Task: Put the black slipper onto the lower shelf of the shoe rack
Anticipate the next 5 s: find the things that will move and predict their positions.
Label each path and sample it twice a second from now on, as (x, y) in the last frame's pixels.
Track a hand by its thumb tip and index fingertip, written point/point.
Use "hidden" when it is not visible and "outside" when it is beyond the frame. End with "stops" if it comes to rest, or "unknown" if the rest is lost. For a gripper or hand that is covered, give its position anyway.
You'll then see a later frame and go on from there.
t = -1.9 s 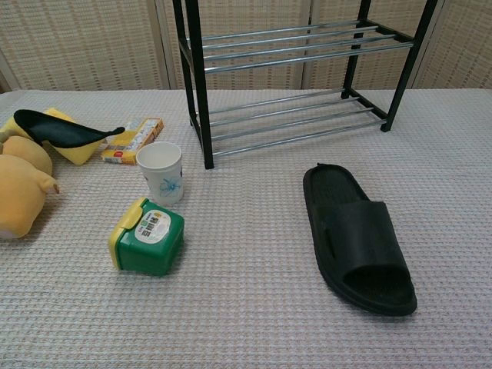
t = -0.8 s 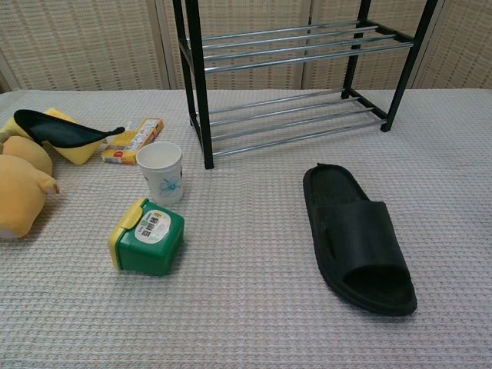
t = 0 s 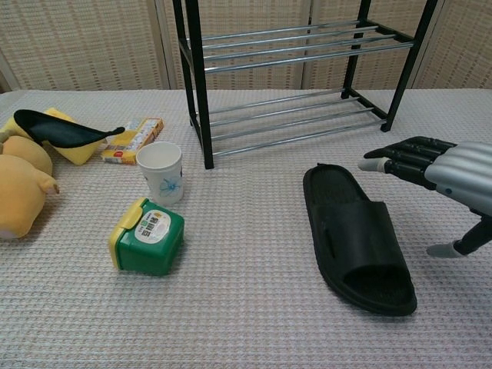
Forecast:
black slipper: (357, 240) (351, 241) (291, 234) (288, 236) (288, 236) (288, 236) (305, 232) (312, 230) (312, 230) (310, 228) (315, 199)
five-fingered robot hand: (428, 251)/(359, 165) (392, 258)/(320, 179) (323, 251)/(254, 170) (328, 201)/(275, 118) (339, 197)/(290, 157) (338, 203)/(292, 173) (364, 219)/(313, 186) (401, 226)/(340, 147) (388, 211)/(315, 164) (380, 220)/(318, 181) (377, 208)/(332, 165)

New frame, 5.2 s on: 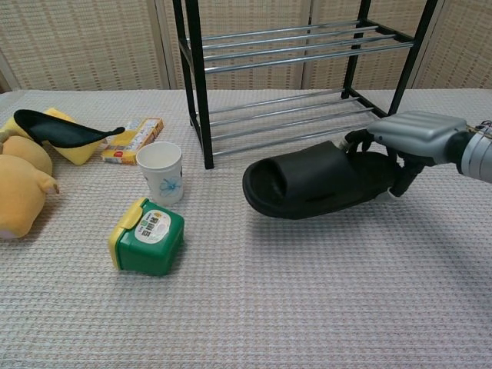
black slipper: (319, 181) (335, 140) (323, 120) (303, 108) (294, 105) (291, 111) (284, 116) (283, 118) (283, 118) (282, 116) (280, 114)
five-fingered robot hand: (377, 198)/(341, 149) (383, 165)/(353, 115) (363, 146)/(342, 101) (335, 134)/(326, 95) (327, 128)/(319, 91) (321, 135)/(314, 96) (323, 126)/(314, 85) (336, 122)/(325, 84) (343, 117)/(330, 91) (337, 119)/(323, 97) (337, 126)/(319, 104)

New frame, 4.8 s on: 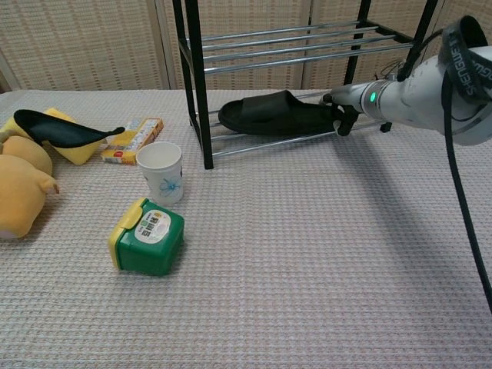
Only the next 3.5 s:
five-fingered robot hand: (335, 125)/(320, 102) (340, 128)/(319, 107) (335, 137)/(309, 115) (353, 125)/(329, 103) (346, 134)/(321, 113) (357, 136)/(329, 110) (404, 121)/(371, 81) outside

